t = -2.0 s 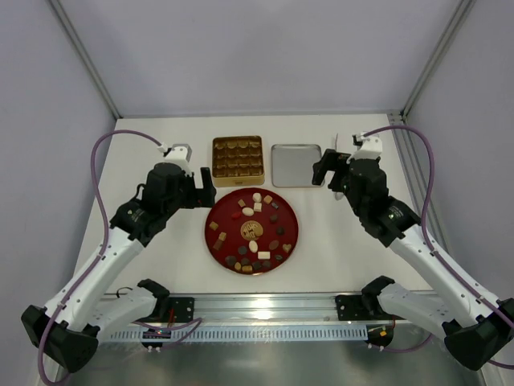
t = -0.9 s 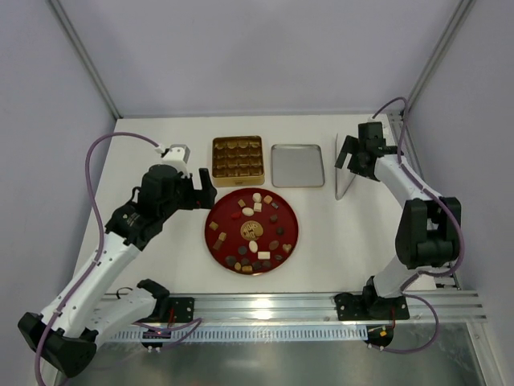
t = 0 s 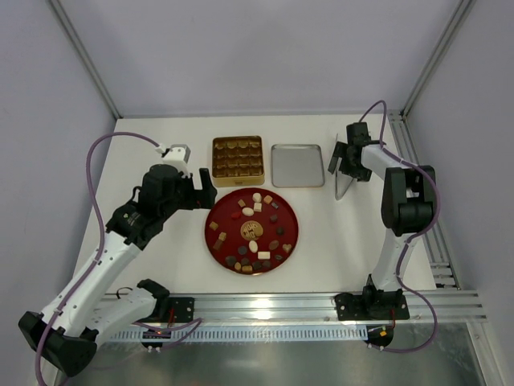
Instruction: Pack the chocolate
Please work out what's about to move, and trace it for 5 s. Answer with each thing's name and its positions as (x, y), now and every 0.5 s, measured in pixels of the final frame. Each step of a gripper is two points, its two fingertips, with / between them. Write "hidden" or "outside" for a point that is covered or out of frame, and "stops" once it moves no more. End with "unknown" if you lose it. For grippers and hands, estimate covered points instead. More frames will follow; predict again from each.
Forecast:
metal tongs: (346, 166) (346, 166) (346, 166) (352, 150) (348, 153) (321, 186) (300, 216) (291, 224) (289, 227) stops
robot's right gripper: (334, 173)/(357, 179) (335, 174)/(355, 180) (337, 173)/(353, 177) (346, 154)/(363, 159) (343, 158)/(357, 162) (310, 186)/(322, 187) (295, 222)/(307, 220) (288, 232)/(298, 230) (286, 235)/(297, 232) stops

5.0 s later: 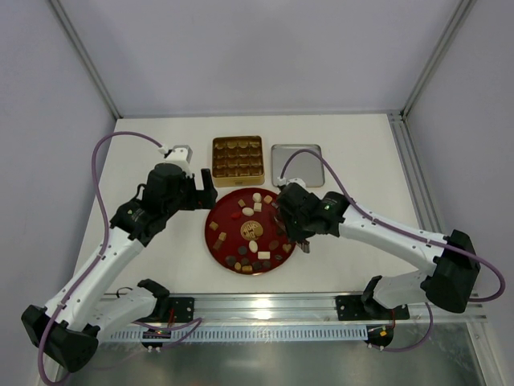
metal tongs: (291, 231) (275, 196) (255, 154) (241, 147) (236, 150) (235, 151) (235, 151) (243, 161) (272, 203) (275, 225) (277, 244)
dark brown chocolate: (277, 216) (257, 176) (241, 137) (228, 132) (222, 137) (221, 140) (221, 143) stops
robot's left gripper: (188, 191)/(216, 192) (182, 191)/(211, 192) (176, 191)/(206, 191) stops
robot's right gripper: (288, 236)/(295, 234) (274, 201)/(281, 198) (251, 156)/(258, 155) (239, 154)/(245, 153) (233, 153)/(239, 152) (232, 157)/(238, 155) (230, 157)/(239, 156) (239, 160)/(249, 158) (271, 209)/(280, 206) (274, 246)/(285, 241) (275, 249)/(286, 244)

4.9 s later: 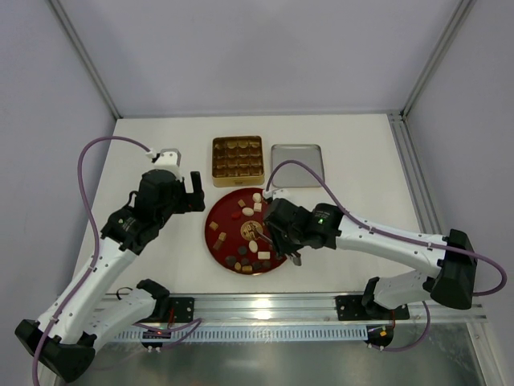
metal tongs: (277, 244) (276, 247) (276, 247) (272, 232) (259, 193) (247, 153) (244, 151) (242, 150) (253, 154) (271, 204) (293, 236)
oval caramel chocolate: (259, 231) (259, 231) (259, 231) (254, 215) (245, 177) (236, 139) (234, 140) (232, 144) stops
robot's right gripper: (275, 249)/(286, 244) (275, 252)/(285, 247) (276, 250)/(284, 247) (271, 237)/(279, 234) (263, 189)/(271, 187) (244, 156)/(251, 155) (242, 159)/(249, 157) (239, 158)/(249, 156) (247, 160)/(257, 158) (266, 210)/(276, 206) (293, 242)/(304, 238)

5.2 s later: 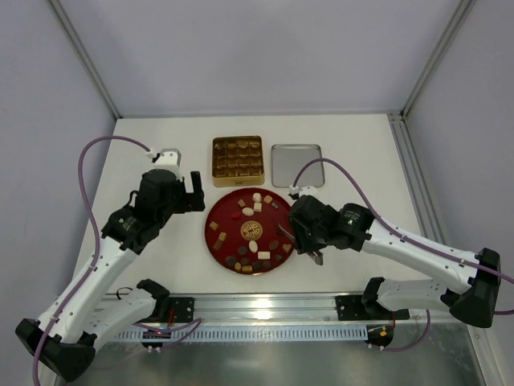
metal tongs: (300, 242) (300, 245) (299, 244) (297, 243) (287, 221) (275, 193) (263, 164) (258, 153) (257, 152) (258, 153) (269, 170)
round dark chocolate: (280, 230) (280, 230) (280, 229) (280, 228) (271, 205) (260, 177) (249, 148) (245, 138) (245, 141) (243, 145) (243, 145)
robot's right gripper: (296, 245)/(307, 242) (297, 250)/(308, 247) (294, 252)/(305, 249) (295, 250)/(303, 247) (288, 239)/(296, 237) (276, 220)/(284, 217) (262, 173)/(269, 171) (255, 159)/(262, 157) (253, 158)/(261, 156) (250, 153)/(260, 151) (264, 173)/(275, 170)

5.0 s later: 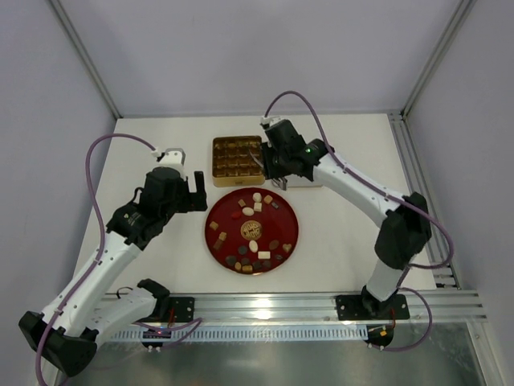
metal tongs: (269, 168) (275, 204) (278, 215) (276, 219) (276, 220) (275, 220) (276, 217) (272, 191) (270, 176) (269, 163) (267, 150)
square white chocolate: (258, 207) (258, 207) (258, 207) (258, 206) (258, 205) (258, 204) (259, 202) (254, 174) (255, 161) (255, 150) (256, 140)
robot's right gripper: (264, 173)/(275, 171) (275, 213)/(285, 209) (274, 221)/(284, 217) (272, 226)/(282, 222) (272, 226)/(281, 223) (274, 225)/(281, 222) (277, 223)/(283, 220) (271, 197)/(278, 194) (270, 162)/(277, 160) (264, 155)/(271, 154) (264, 157)/(272, 155)

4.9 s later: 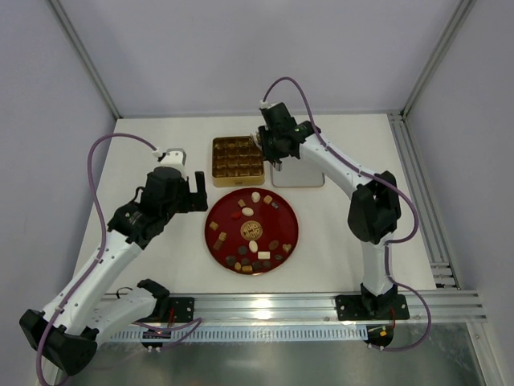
metal tongs: (267, 150) (267, 150) (273, 153) (291, 204) (294, 217) (292, 219) (293, 221) (296, 221) (292, 214) (271, 189) (250, 164)
rectangular dark chocolate: (275, 205) (275, 205) (275, 205) (275, 205) (275, 205) (275, 205) (277, 206) (280, 206) (274, 199) (252, 174) (233, 150)
robot's right gripper: (264, 156)/(272, 155) (263, 157)/(272, 155) (269, 159)/(278, 157) (289, 207)/(299, 204) (291, 224)/(300, 221) (289, 225)/(298, 221) (291, 224)/(297, 222) (294, 225)/(300, 223) (293, 220)/(298, 218) (269, 193)/(275, 191) (247, 160)/(252, 159)

